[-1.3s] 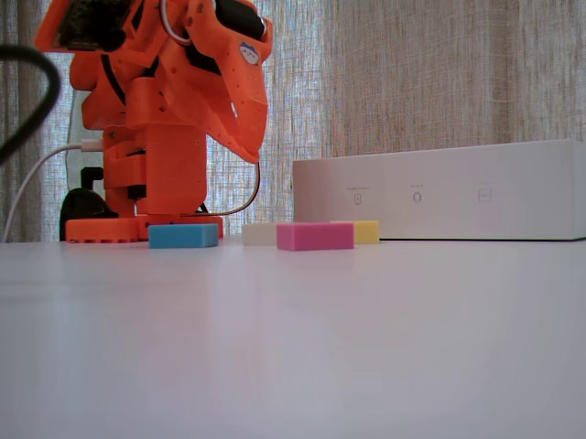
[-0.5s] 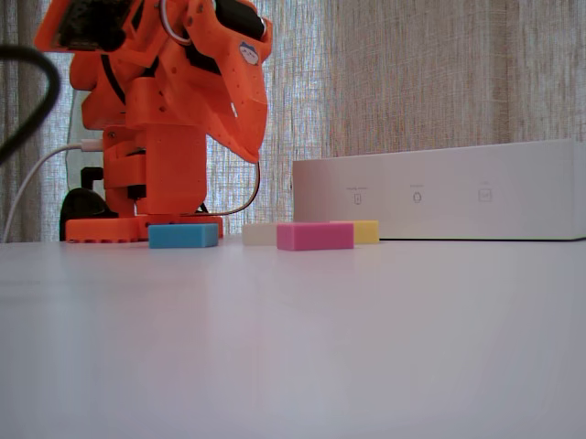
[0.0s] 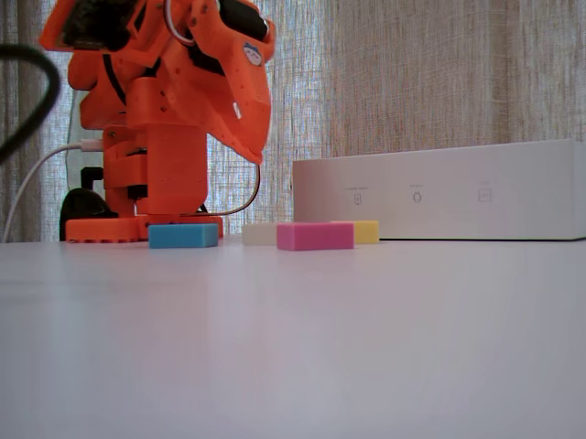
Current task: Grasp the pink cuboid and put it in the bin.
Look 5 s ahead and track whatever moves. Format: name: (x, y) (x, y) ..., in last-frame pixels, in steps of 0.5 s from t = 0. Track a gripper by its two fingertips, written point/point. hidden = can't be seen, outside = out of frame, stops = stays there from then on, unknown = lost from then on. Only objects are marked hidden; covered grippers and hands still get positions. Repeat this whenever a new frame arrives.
orange gripper: (257, 164)/(261, 160) (263, 136)/(267, 134) (269, 108)/(274, 108) (274, 96)/(285, 97) (278, 149)/(311, 151) (281, 201)/(338, 204) (284, 242)/(359, 246) outside outside outside (385, 156)/(460, 147)

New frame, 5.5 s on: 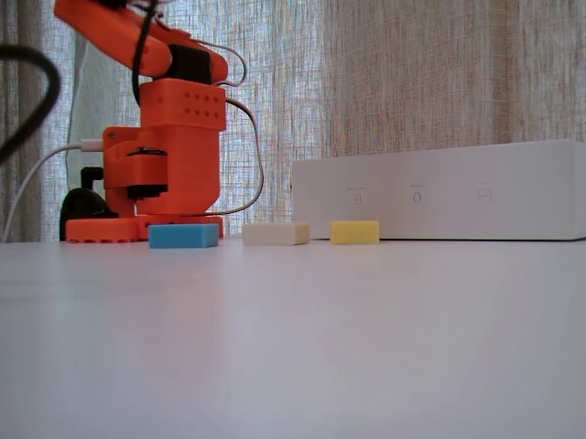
orange gripper: outside (231, 110)/(295, 16) (229, 147)/(259, 103) (227, 177)/(231, 173) stops

